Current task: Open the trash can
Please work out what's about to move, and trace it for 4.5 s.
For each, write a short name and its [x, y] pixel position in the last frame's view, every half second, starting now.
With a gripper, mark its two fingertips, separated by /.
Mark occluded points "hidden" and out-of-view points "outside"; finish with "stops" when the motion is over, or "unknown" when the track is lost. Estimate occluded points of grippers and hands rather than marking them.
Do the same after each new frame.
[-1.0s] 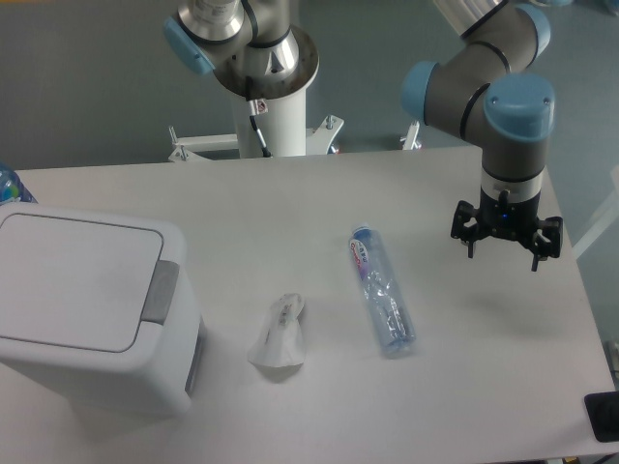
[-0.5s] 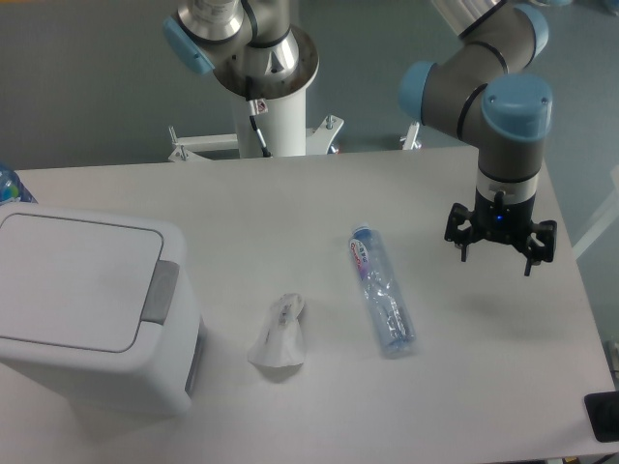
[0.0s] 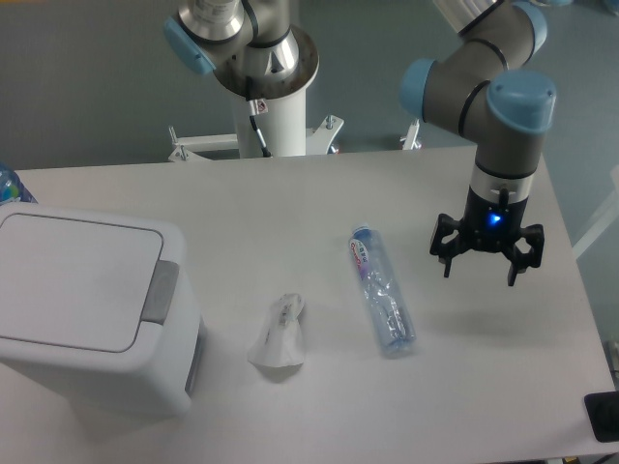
white trash can lid: [73, 281] [73, 281] [73, 281] [73, 281] [73, 281] [73, 281] [73, 280] [71, 276] [5, 222] [4, 230]
gripper: [511, 278]/[452, 270] [499, 285]/[440, 283] [438, 296]/[369, 291] [311, 296]/[237, 281] [265, 298]/[191, 280] [249, 305]/[178, 286] [243, 312]/[172, 293] [243, 313]/[172, 295] [241, 315]/[171, 297] [282, 314]/[207, 297]

